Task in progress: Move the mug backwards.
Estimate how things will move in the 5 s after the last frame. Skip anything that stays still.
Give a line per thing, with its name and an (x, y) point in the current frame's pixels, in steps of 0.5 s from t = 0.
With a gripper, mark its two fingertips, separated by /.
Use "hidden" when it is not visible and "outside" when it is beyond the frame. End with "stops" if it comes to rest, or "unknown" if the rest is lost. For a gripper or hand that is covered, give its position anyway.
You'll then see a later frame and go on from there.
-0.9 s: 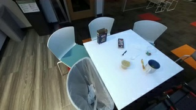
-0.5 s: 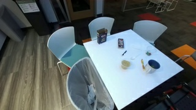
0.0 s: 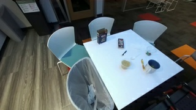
white mug with blue interior: (152, 66) (152, 66) (152, 66) (152, 66) (152, 66) (152, 66) (152, 66) (152, 66) (153, 66) (155, 59) (153, 50)
gripper: outside (195, 46)/(185, 49) (184, 60)/(174, 62) (180, 61)/(171, 62) (174, 63)/(165, 64) (169, 65)/(160, 66) (166, 65)/(157, 65) (161, 66)/(157, 66) (159, 66)/(158, 66) (161, 62)/(161, 62) (160, 51)/(160, 51)

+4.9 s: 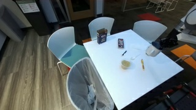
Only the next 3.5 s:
white mug with blue interior: (154, 49) (152, 51) (137, 49) (121, 48) (119, 49) (118, 50) stops
gripper: (160, 50)/(160, 50) (159, 52)/(159, 52) (140, 47)/(139, 47) (125, 48)/(125, 48) (122, 51)/(122, 51) (122, 51)/(122, 51) (123, 49)/(118, 48) (130, 38)/(121, 36)

